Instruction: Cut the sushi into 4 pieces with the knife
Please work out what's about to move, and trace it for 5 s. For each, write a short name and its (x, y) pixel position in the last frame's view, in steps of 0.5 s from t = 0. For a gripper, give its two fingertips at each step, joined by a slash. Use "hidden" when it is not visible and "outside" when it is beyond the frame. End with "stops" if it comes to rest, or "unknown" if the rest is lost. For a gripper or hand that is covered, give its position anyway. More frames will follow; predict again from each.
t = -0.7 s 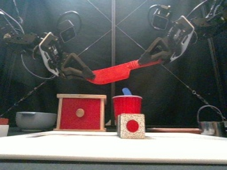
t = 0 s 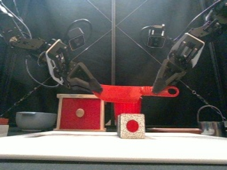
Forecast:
red plastic knife: (131, 93) (132, 99) (132, 105) (132, 111) (132, 117) (133, 124) (134, 111) (135, 106) (137, 104) (138, 115) (138, 124)
robot's left gripper: (94, 82)/(94, 82) (92, 91)/(92, 90) (92, 94)/(93, 94) (92, 101)/(92, 100) (89, 113)/(89, 113) (89, 117)/(89, 117) (93, 108)/(93, 107) (95, 84)/(95, 84) (93, 95)/(93, 94) (91, 101)/(91, 101) (87, 121)/(87, 121)
robot's right gripper: (156, 83)/(156, 83) (157, 87)/(157, 88) (158, 95)/(158, 96) (160, 100)/(160, 100) (162, 114)/(162, 114) (159, 115)/(158, 115) (158, 108)/(157, 108) (161, 88)/(161, 88) (164, 93)/(163, 93) (165, 95)/(165, 96) (168, 114)/(168, 115)

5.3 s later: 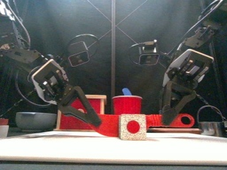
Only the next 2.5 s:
red plastic knife: (138, 124) (139, 106) (140, 100) (142, 101) (144, 116) (149, 124)
toy sushi roll: (133, 127) (133, 127) (133, 127) (134, 127) (135, 127) (139, 127)
robot's left gripper: (87, 122)/(87, 122) (92, 107)/(92, 107) (95, 83)/(95, 82) (93, 94)/(93, 93) (91, 109)/(91, 109) (90, 121)/(90, 121)
robot's right gripper: (168, 116)/(168, 116) (165, 107)/(165, 108) (167, 85)/(167, 85) (170, 89)/(170, 90) (174, 105)/(174, 105) (183, 111)/(182, 111)

